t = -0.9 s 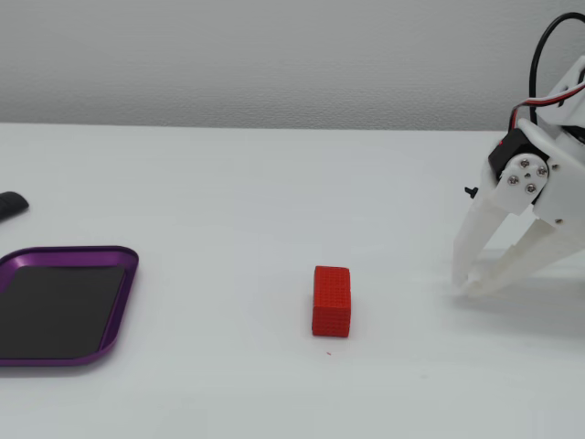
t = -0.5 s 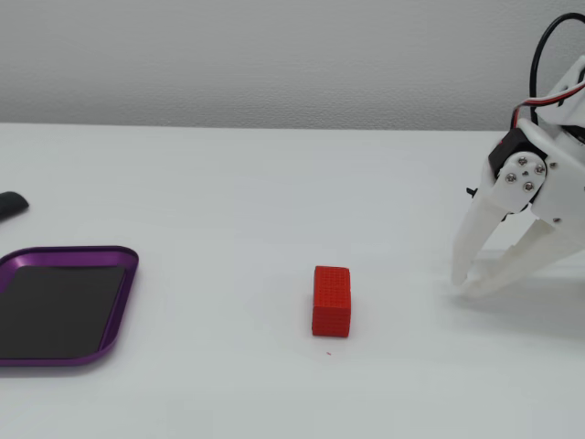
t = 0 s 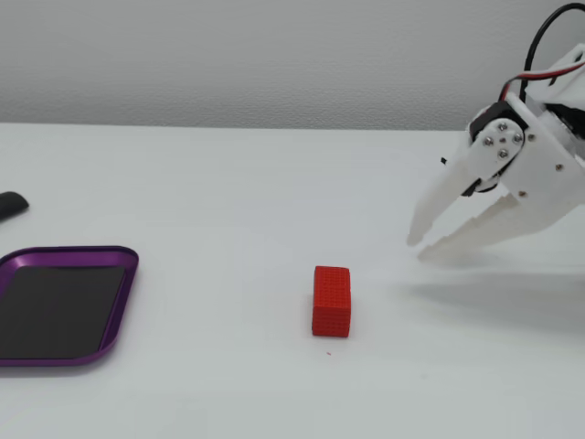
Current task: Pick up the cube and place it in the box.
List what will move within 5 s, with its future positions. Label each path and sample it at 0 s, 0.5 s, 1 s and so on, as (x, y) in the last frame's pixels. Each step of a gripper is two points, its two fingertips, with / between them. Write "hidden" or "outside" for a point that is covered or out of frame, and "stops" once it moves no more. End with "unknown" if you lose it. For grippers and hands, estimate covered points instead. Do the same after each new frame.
red block: (332, 301) (332, 301) (332, 301) (332, 301) (306, 245) (273, 176) (160, 117) (33, 220) (69, 273) (38, 321) (38, 321)
white robot gripper: (410, 244)/(420, 257) (382, 178)/(425, 211) (336, 229)/(401, 253) (289, 280)/(378, 294) (260, 239)/(338, 256) (236, 175)/(295, 198) (127, 106)/(183, 150) (0, 230)/(48, 253) (39, 271)/(94, 290) (84, 215)/(162, 231) (184, 121)/(266, 138)

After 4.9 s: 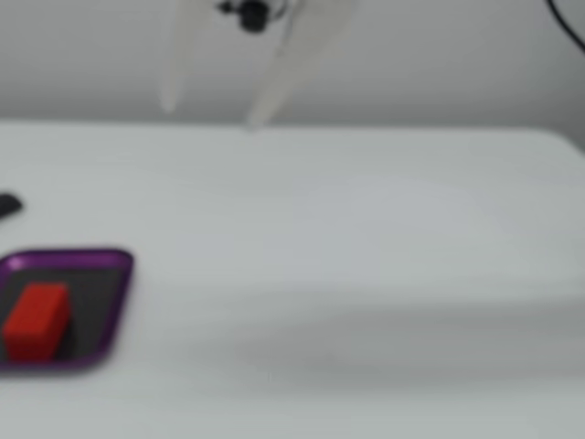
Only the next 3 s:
white robot gripper: (168, 111)/(252, 127) (249, 163)/(322, 182) (330, 216)/(391, 237) (410, 268)/(461, 292) (448, 287)/(462, 296) stops

